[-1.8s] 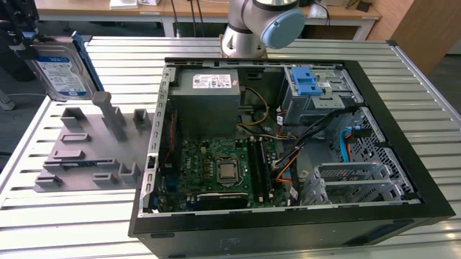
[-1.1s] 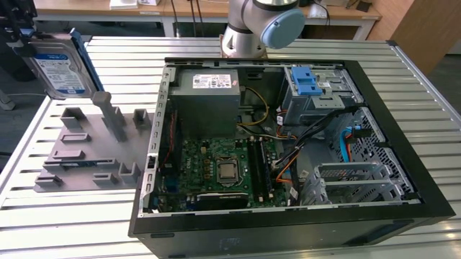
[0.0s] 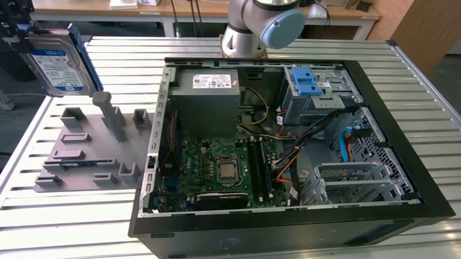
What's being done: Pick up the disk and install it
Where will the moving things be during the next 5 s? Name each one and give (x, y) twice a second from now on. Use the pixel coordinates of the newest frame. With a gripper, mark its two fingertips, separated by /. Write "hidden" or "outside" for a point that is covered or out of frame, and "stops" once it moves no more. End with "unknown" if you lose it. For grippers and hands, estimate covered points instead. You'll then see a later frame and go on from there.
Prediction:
gripper: (35, 44)/(28, 53) (34, 44)/(28, 53) (34, 43)/(27, 52) (34, 42)/(27, 51) (33, 41)/(26, 50) (32, 40)/(25, 49) (31, 39)/(24, 48) stops

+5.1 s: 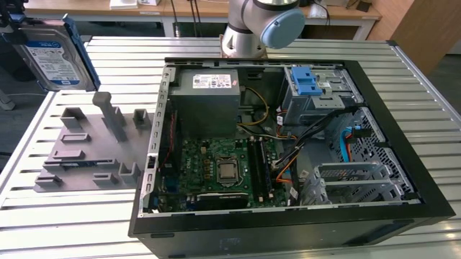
hard disk in blue caddy: (56, 55) (54, 52) (52, 48) (50, 45) (49, 42) (47, 40) (46, 37) (45, 35) stops
gripper: (29, 36)/(22, 45) (27, 33)/(20, 41) (24, 28)/(16, 37) (21, 24)/(13, 32) (20, 21)/(11, 29) (17, 17)/(9, 26) (15, 14)/(7, 23) (14, 12)/(5, 20) (13, 10)/(4, 19) stops

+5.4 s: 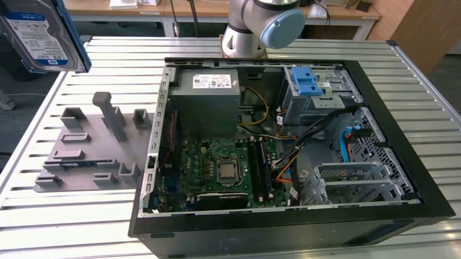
hard disk in blue caddy: (43, 32) (42, 30) (41, 29) (40, 27) (40, 26) (37, 21) (35, 16) (31, 11) (27, 6) stops
gripper: (11, 8)/(2, 17) (10, 7)/(1, 15) (8, 3)/outside (8, 3)/outside (6, 1)/outside outside outside outside outside outside outside

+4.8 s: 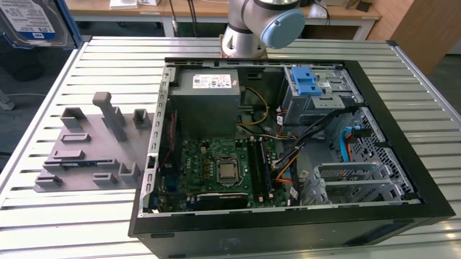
hard disk in blue caddy: (30, 5) (32, 6) (34, 6) (38, 6) (42, 6) (45, 6) (47, 6) (49, 6) (52, 6) (55, 6) (57, 6)

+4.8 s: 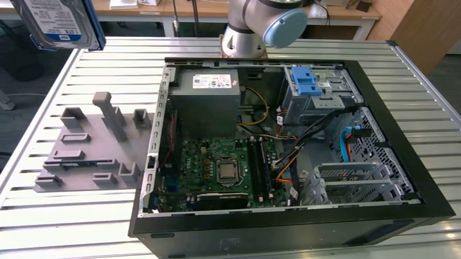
hard disk in blue caddy: (56, 6) (59, 6) (62, 6) (65, 6) (67, 6) (70, 6) (72, 6) (74, 6) (77, 6) (82, 6) (86, 6)

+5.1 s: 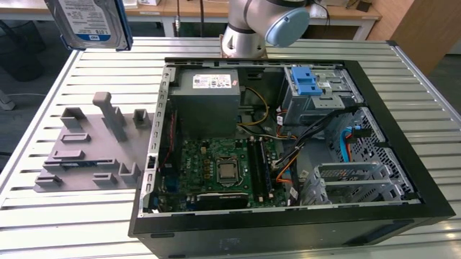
hard disk in blue caddy: (87, 6) (93, 6) (98, 7) (102, 7) (102, 7) (102, 8) (101, 9) (100, 12) (99, 15) (102, 17) (102, 21)

